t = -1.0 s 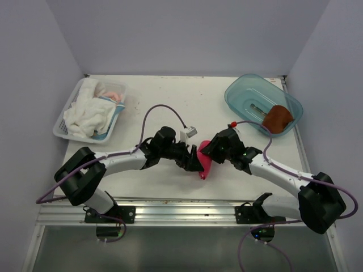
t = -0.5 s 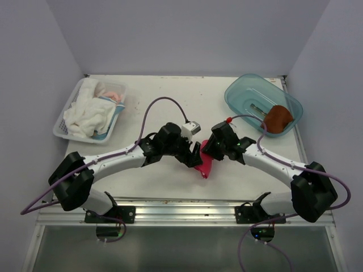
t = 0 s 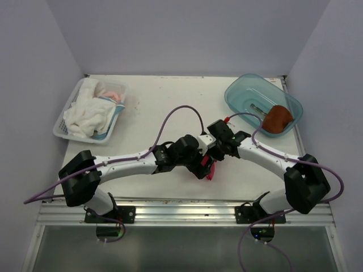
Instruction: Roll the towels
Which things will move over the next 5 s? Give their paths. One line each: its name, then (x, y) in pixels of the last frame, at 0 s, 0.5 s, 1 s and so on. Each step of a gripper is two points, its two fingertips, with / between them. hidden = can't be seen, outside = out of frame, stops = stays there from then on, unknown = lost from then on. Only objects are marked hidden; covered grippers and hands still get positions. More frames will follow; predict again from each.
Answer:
pink towel: (208, 163) (211, 164) (211, 164) (208, 164) (207, 165) (207, 166) (207, 168) (206, 168) (204, 167) (203, 166) (217, 149)
robot's left gripper: (198, 159)/(210, 172) (198, 159)/(212, 174) (199, 161)/(208, 170) (199, 166)/(202, 170) (199, 167)/(202, 170) (196, 172)/(200, 175) (196, 174)/(199, 176) (196, 174)/(199, 177) (196, 174)/(199, 176) (194, 173)/(200, 178) (182, 156)/(191, 163)
robot's right gripper: (205, 153)/(210, 156) (207, 153)/(212, 156) (207, 153)/(213, 156) (205, 154)/(214, 159) (202, 152)/(215, 160) (204, 158)/(217, 168) (205, 157)/(218, 167) (203, 159)/(217, 169) (200, 157)/(211, 166) (202, 160)/(207, 164) (203, 155)/(207, 158)

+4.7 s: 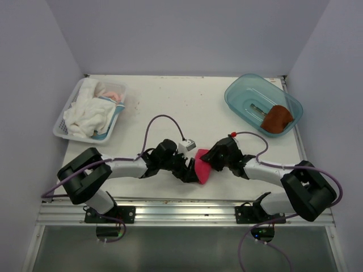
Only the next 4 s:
pink towel: (202, 166) (229, 134) (252, 107) (260, 103) (260, 112) (259, 114) (259, 115) (259, 117) (260, 119)
robot's left gripper: (190, 172)/(198, 179) (175, 142)/(186, 148) (174, 143)/(184, 149) (173, 145)/(183, 150) stops
robot's right gripper: (201, 159)/(206, 163) (212, 133)/(216, 137) (257, 102)/(261, 107) (264, 95)/(269, 99) (263, 106)/(268, 109) (261, 110)/(267, 113) (261, 110)/(267, 113) (258, 111)/(269, 118) (260, 110)/(271, 117)

